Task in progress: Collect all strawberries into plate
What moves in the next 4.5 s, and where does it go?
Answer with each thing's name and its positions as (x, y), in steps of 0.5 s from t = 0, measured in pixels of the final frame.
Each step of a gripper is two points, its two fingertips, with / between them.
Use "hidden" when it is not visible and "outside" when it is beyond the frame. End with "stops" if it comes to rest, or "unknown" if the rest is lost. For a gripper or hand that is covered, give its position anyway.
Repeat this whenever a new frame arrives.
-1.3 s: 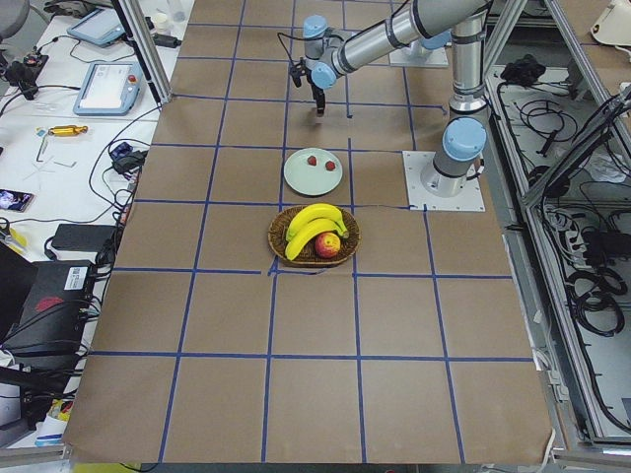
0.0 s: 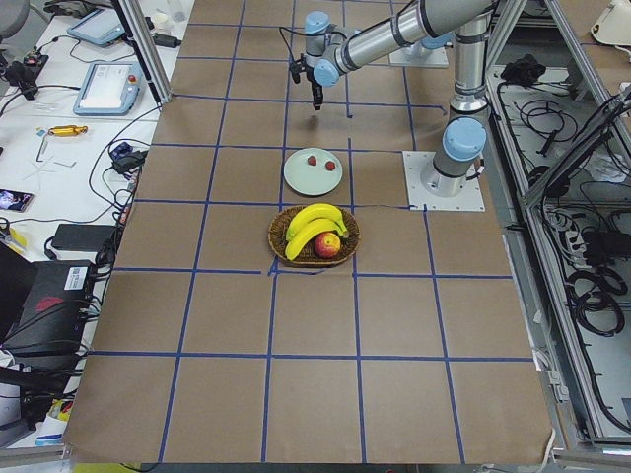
red strawberry: (317, 106) (318, 133) (319, 160) (321, 177) (323, 183) stops
robot's left gripper: (317, 112)/(315, 106) (311, 138)/(311, 132) (318, 169)/(319, 162) (313, 168)/(315, 152) (298, 109)/(299, 92) (292, 87)/(296, 70) (291, 78)/(294, 59) (294, 73)/(296, 53) (299, 73)/(301, 53) (300, 74)/(301, 54)

